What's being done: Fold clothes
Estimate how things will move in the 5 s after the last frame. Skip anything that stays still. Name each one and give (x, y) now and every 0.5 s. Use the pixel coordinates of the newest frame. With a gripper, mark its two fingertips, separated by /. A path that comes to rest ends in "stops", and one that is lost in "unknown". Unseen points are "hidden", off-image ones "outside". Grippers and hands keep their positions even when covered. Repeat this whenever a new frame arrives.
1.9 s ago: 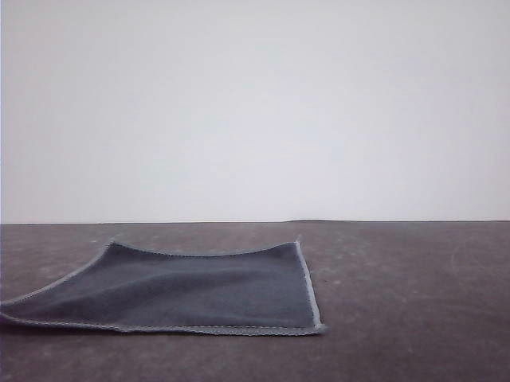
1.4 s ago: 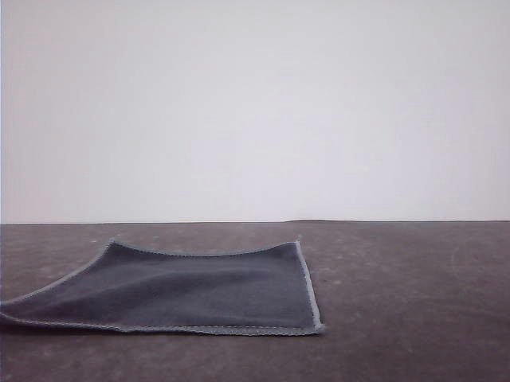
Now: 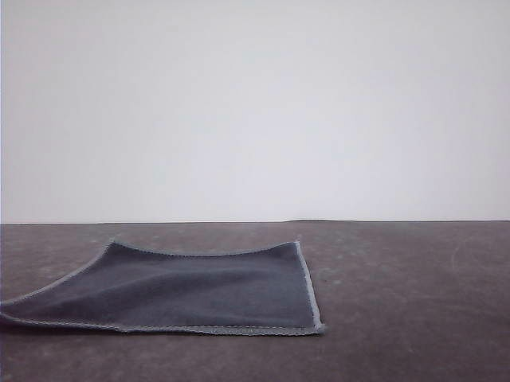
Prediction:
grey and purple cloth: (183, 290) (183, 290) (183, 290) (183, 290) (183, 290) (183, 290) (183, 290) (183, 290) (183, 290) (183, 285) (181, 274)
robot's left gripper: outside outside outside (65, 172)/(65, 171) (69, 194)/(75, 190) (64, 200)/(83, 185) (88, 236)/(106, 220) (112, 252)/(128, 236) (126, 245)/(126, 245) (126, 239)/(126, 239) (105, 224)/(105, 224)
robot's right gripper: outside outside (453, 70)/(454, 71) (371, 165)/(371, 165) (331, 192)/(350, 208) (321, 182)/(350, 206) (295, 208)/(321, 233) (271, 230)/(294, 255) (275, 244)/(275, 244) (271, 227)/(271, 227) (264, 206)/(264, 206)

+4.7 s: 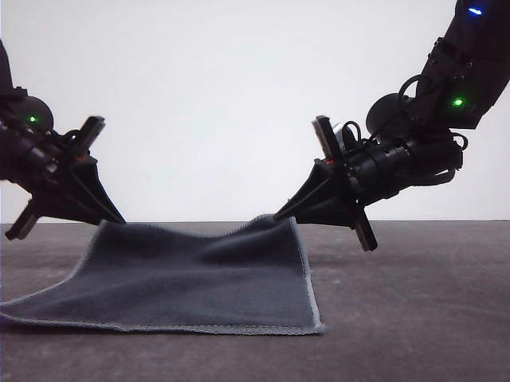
grey and purple cloth: (183, 281) (180, 270) (172, 274) (168, 283) (168, 298) (168, 298) (168, 298) (168, 298) (168, 298) (160, 296) (146, 293)
robot's left gripper: (122, 226)/(122, 226) (96, 223)/(96, 223) (74, 214)/(74, 214) (59, 215)/(70, 197) (55, 221)/(75, 189) (54, 170)/(70, 143) outside/(4, 113) outside outside/(5, 125) stops
robot's right gripper: (269, 218)/(269, 218) (269, 215)/(269, 215) (273, 235)/(273, 235) (280, 240)/(281, 242) (273, 208)/(294, 268) (312, 144)/(337, 188) (387, 90)/(421, 117) (368, 180)/(406, 212) (291, 238)/(330, 281) (263, 259)/(296, 300) (279, 289)/(280, 290)

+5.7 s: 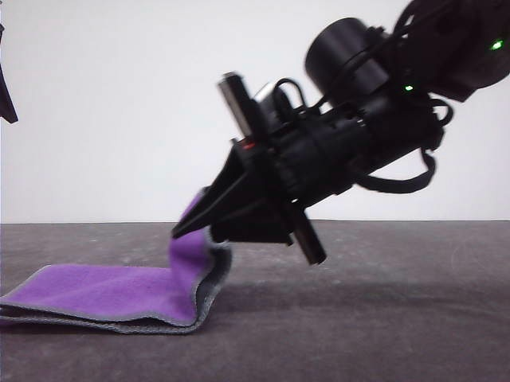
grey and purple cloth: (127, 289) (117, 288) (106, 287) stops
robot's left gripper: outside/(10, 123) outside/(13, 122) outside/(13, 122) outside/(13, 122) outside/(13, 122) outside/(12, 122) outside/(12, 122) (1, 129)/(1, 129) (1, 129)/(2, 129) (8, 76)/(9, 76) outside
robot's right gripper: (164, 236)/(164, 237) (84, 212)/(85, 213) (36, 198)/(66, 240) (31, 194)/(62, 240) (184, 181)/(213, 211) (410, 70)/(441, 80) (491, 59)/outside (508, 68)/outside stops

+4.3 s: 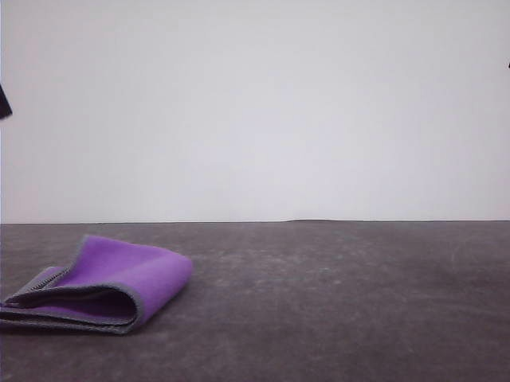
robot's left gripper: (8, 113)/(9, 112) outside outside outside outside stops
robot's right gripper: (508, 68)/outside (508, 68)/outside (508, 68)/outside (508, 68)/outside (508, 68)/outside (508, 68)/outside outside outside outside outside outside

